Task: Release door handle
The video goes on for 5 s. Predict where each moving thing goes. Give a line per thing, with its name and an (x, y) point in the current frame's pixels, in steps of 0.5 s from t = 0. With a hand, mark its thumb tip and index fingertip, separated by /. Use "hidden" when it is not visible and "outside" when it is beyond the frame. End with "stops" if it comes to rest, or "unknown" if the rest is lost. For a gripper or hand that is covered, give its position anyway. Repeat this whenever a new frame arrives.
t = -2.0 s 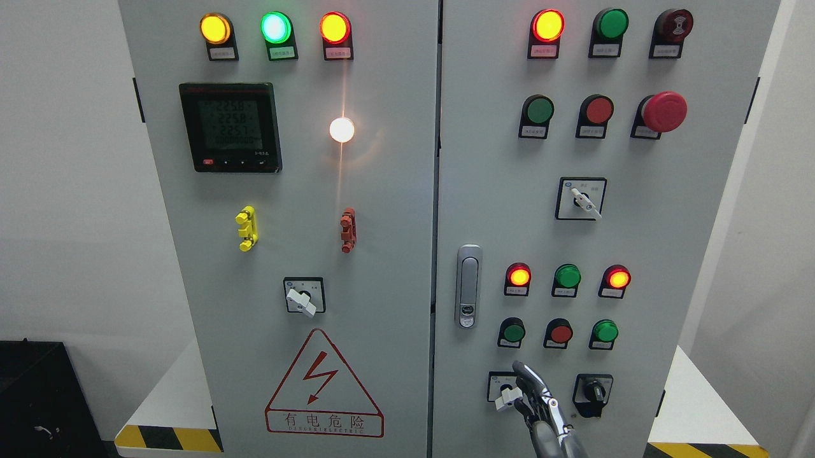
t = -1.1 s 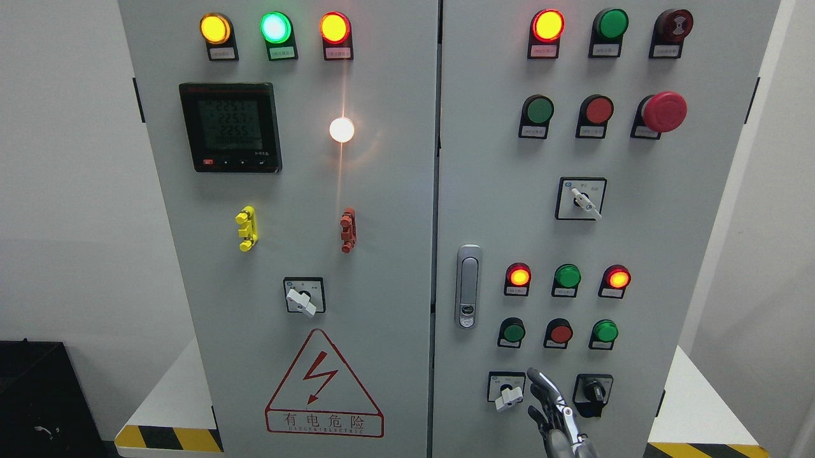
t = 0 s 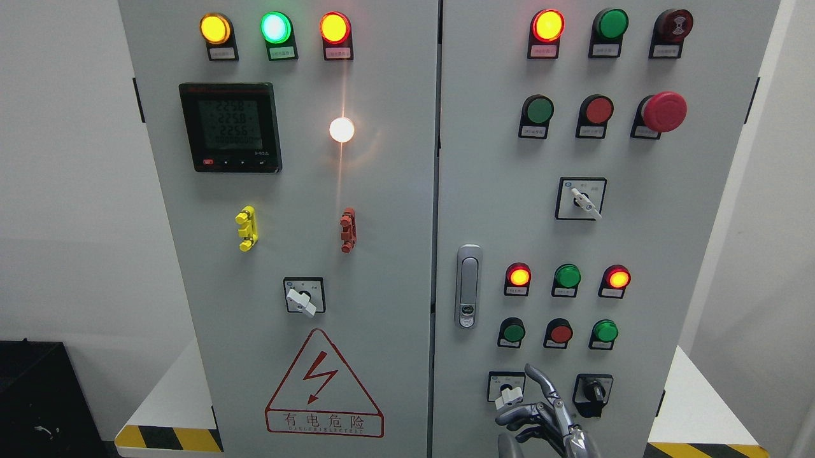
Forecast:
robot hand: (503, 435)/(526, 366) (488, 421)/(522, 349) (475, 412)/(507, 338) (464, 404)/(496, 330) (456, 396)/(486, 324) (449, 389)/(478, 320) (442, 382)/(470, 315) (439, 378)/(466, 312) stops

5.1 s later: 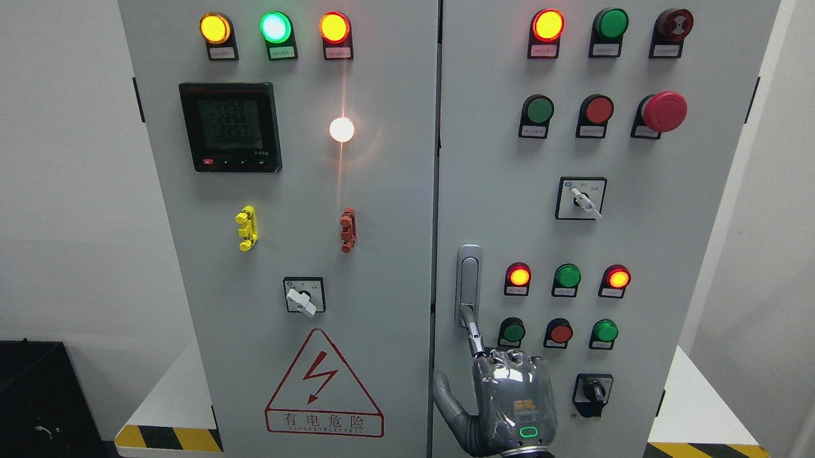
robot's right hand: (469, 382) (470, 383) (471, 385) (471, 388) (471, 388) (471, 390) (471, 392) (470, 393) (469, 396) stops

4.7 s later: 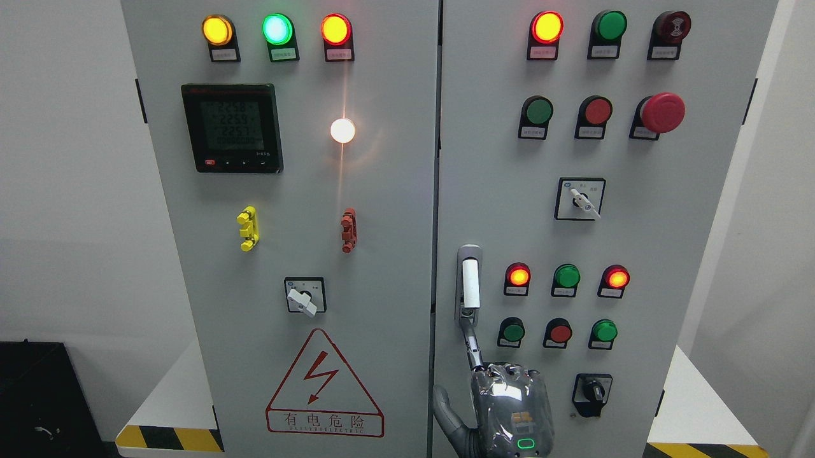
robot hand: (437, 387)/(465, 319) (437, 387)/(465, 319) (438, 387)/(465, 319) (439, 386)/(466, 319) (439, 384)/(466, 319) (441, 379)/(469, 315) (443, 375)/(471, 310) (442, 373)/(471, 309) (446, 376)/(473, 326) (450, 379)/(476, 343) (450, 382)/(480, 362)

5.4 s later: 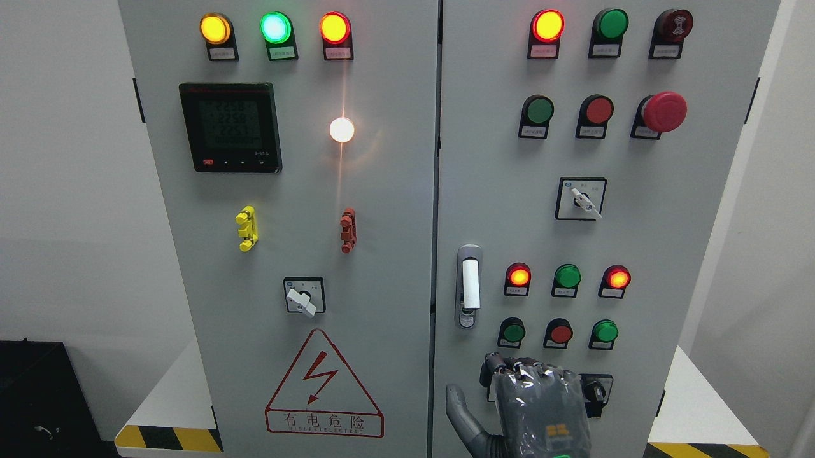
robot hand: (451, 385)/(484, 377) (450, 379)/(486, 385) (444, 361)/(487, 375) (445, 338)/(489, 354) (447, 316)/(490, 334) (450, 306)/(491, 326) (454, 302)/(493, 323) (456, 302)/(494, 323) (458, 300)/(495, 323) stops

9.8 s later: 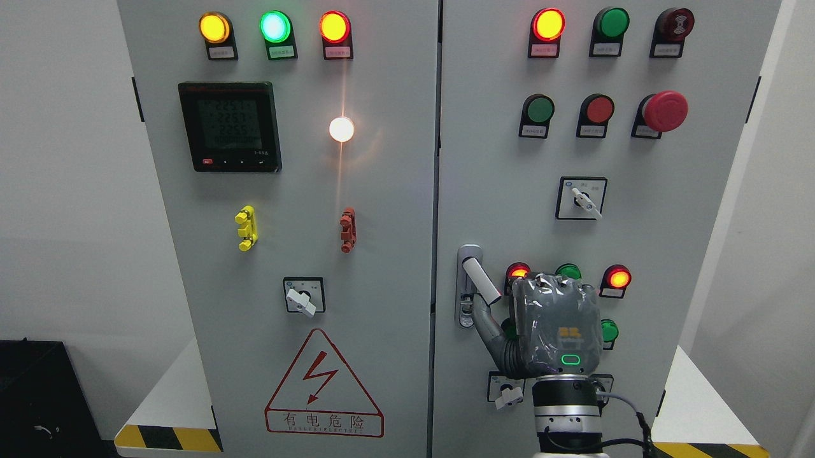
robot hand: (476, 296)/(514, 319) (477, 295)/(516, 318) (481, 293)/(518, 316) (484, 291)/(521, 313) (487, 288)/(523, 312) (488, 287)/(525, 310) stops

